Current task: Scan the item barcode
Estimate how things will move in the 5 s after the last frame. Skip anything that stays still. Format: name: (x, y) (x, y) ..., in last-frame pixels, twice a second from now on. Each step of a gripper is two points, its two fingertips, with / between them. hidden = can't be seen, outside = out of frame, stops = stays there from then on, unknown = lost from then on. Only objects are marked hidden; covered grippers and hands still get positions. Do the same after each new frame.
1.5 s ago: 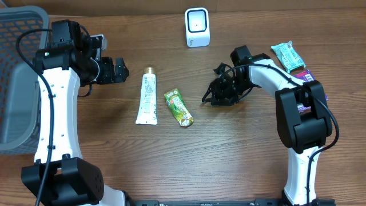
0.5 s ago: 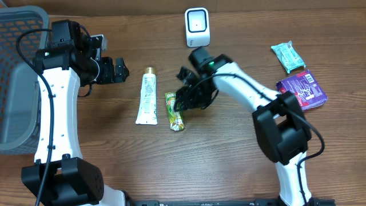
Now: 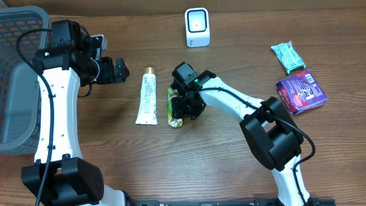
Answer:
green snack packet: (174, 107) (191, 77) (207, 48) (216, 43) hidden hidden hidden (204, 12) (204, 11) hidden hidden
robot's right gripper: (175, 117)/(180, 116) (176, 110)/(176, 110) (208, 62)/(208, 62) (215, 58)/(215, 58) (215, 52)/(216, 52) (222, 5)/(223, 5) (216, 11)/(216, 10) (214, 20)/(215, 19) (215, 20)/(215, 19) (222, 30)/(222, 30) (293, 30)/(294, 30)

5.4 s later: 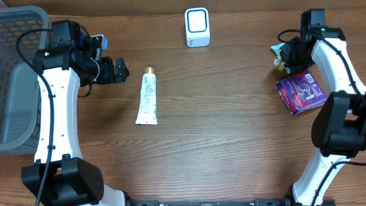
white tube with gold cap: (148, 97) (148, 97) (148, 97) (148, 97) (147, 97) (155, 95) (196, 85) (204, 49) (205, 48) hidden (217, 7)
robot's right gripper: (283, 59)/(287, 64) (266, 48)/(280, 60) (165, 66)/(184, 67) (147, 91)/(163, 91) (145, 97)/(155, 97) (154, 98)/(155, 98) (196, 83)/(196, 83) (206, 51)/(206, 51) (209, 50)/(209, 50) outside (217, 4)/(217, 4)

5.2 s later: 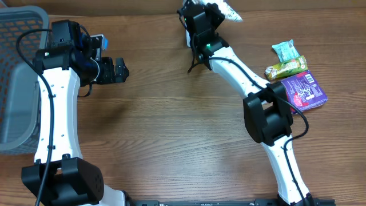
white tube with gold cap: (217, 7) (212, 14) (216, 18) (258, 32) (290, 65) (298, 81) (301, 84) stops
robot's right gripper: (216, 9)/(216, 9) (212, 19)/(212, 19) (212, 27)/(212, 27) (260, 30)/(260, 30) (299, 74)/(302, 80) (286, 59)/(302, 76) (299, 84)/(326, 101) (308, 102)/(342, 117) (292, 89)/(329, 86) (268, 115)/(298, 111) (267, 117)/(297, 114)

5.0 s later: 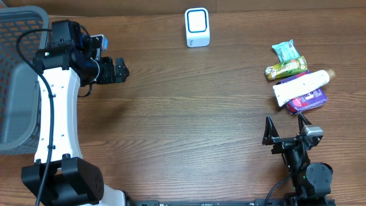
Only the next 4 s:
robot's left gripper: (99, 79)/(127, 72) (99, 79)/(127, 72) (91, 69)/(122, 65) (95, 97)/(130, 99) (106, 115)/(137, 118) (108, 119)/(139, 123) stops

